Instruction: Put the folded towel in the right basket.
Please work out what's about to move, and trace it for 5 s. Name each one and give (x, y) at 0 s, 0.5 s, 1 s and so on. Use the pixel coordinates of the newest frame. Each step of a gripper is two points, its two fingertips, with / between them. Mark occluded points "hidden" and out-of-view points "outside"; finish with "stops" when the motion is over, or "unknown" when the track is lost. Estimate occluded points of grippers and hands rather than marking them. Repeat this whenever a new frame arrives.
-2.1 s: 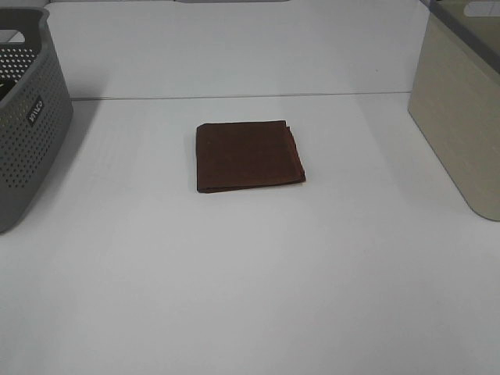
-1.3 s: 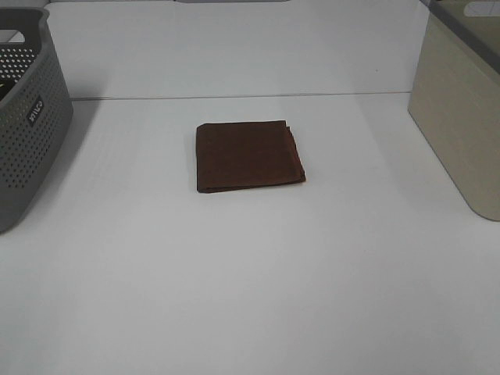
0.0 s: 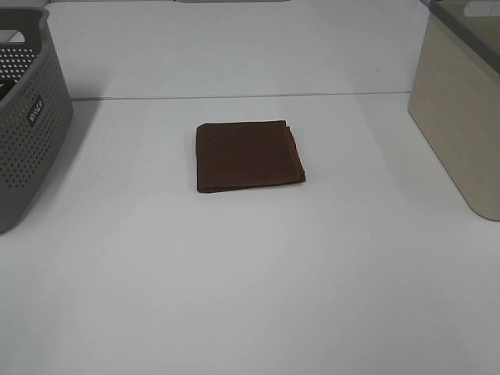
black robot gripper: outside outside outside outside outside outside (350, 31)/(396, 37) (297, 101)/(333, 117) (291, 126)/(323, 142) (289, 135)/(318, 152) (282, 131)/(304, 144)

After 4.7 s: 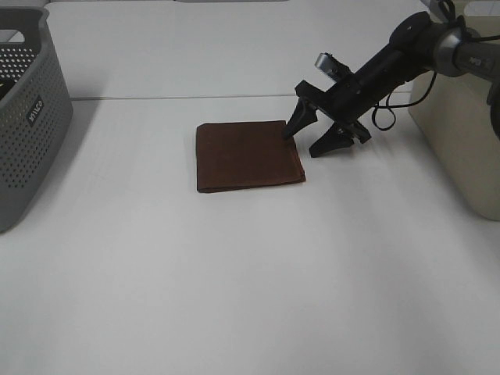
folded brown towel: (248, 155) (254, 142) (259, 128) (323, 33) (418, 2) hidden hidden hidden hidden hidden hidden
black robot gripper: (285, 138)/(312, 155) (280, 124)/(296, 134) (275, 110)/(279, 112) (329, 7)/(333, 9) outside outside outside (493, 6)/(498, 7) outside outside outside

